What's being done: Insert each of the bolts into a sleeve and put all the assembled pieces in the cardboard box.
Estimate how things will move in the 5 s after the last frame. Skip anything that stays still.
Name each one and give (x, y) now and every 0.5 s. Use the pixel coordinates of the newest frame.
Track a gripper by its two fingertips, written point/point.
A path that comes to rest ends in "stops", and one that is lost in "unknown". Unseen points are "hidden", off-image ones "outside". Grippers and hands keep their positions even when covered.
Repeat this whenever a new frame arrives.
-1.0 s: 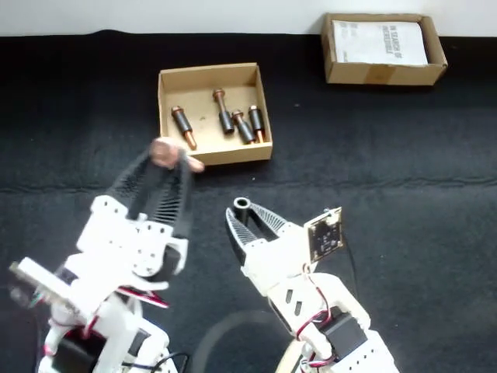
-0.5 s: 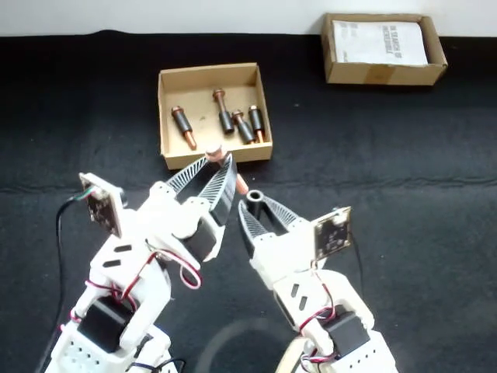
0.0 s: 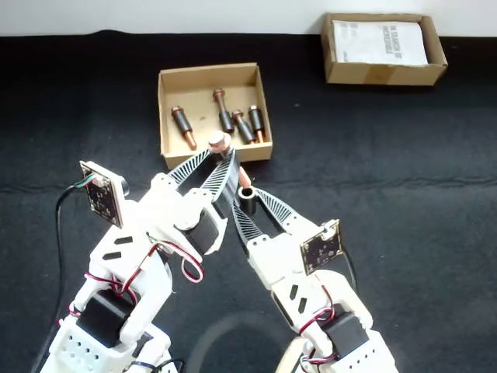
copper bolt: (231, 162) (233, 166) (236, 171) (245, 185) (251, 197) (255, 198) (262, 194) (264, 200) (264, 179) (259, 140) (240, 106)
black sleeve: (248, 200) (248, 201) (248, 202) (249, 202) (251, 201) (255, 199) (262, 196) (264, 202) (265, 182) (260, 144) (240, 110)
left gripper: (214, 150)/(235, 154) (216, 153)/(236, 156) (218, 159)/(238, 160) (234, 173)/(252, 179) (236, 184)/(267, 196) (219, 197)/(247, 208) (200, 216)/(207, 220) (159, 215)/(167, 219) (141, 214)/(150, 217) (139, 211)/(148, 214) (137, 209)/(146, 212)
right gripper: (235, 205)/(256, 191) (235, 206)/(256, 191) (236, 206)/(256, 191) (237, 205)/(259, 191) (239, 204)/(262, 191) (243, 199)/(267, 189) (250, 191)/(273, 186) (252, 198)/(274, 192) (252, 180)/(274, 174) (247, 145)/(269, 138) (230, 114)/(250, 108)

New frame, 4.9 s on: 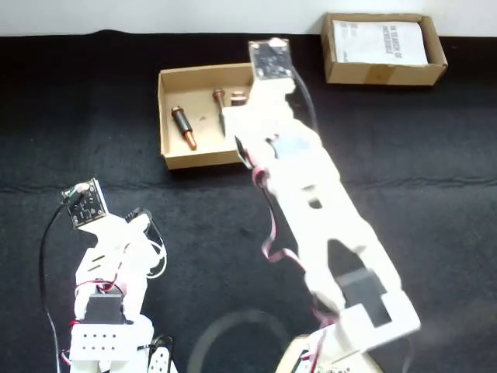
copper bolt: (240, 106) hidden hidden hidden (204, 133) stops
black sleeve: (240, 110) hidden hidden hidden (210, 141) stops
left gripper: (137, 209)/(146, 212) (136, 209)/(144, 212) (136, 209)/(144, 212) (134, 207)/(144, 210) (134, 207)/(144, 210) (134, 207)/(144, 210) (143, 214)/(153, 218) (142, 227)/(151, 231) (134, 244)/(142, 247) (134, 259)/(142, 262) (137, 274)/(146, 277)
right gripper: (231, 113)/(250, 107) (230, 117)/(248, 113) (211, 131)/(230, 126) (200, 138)/(222, 131) (220, 96)/(243, 90) (262, 143)/(284, 135) (315, 205)/(335, 200) (354, 224)/(368, 224) (384, 216)/(389, 223) (332, 240)/(342, 241) (282, 272)/(293, 270)

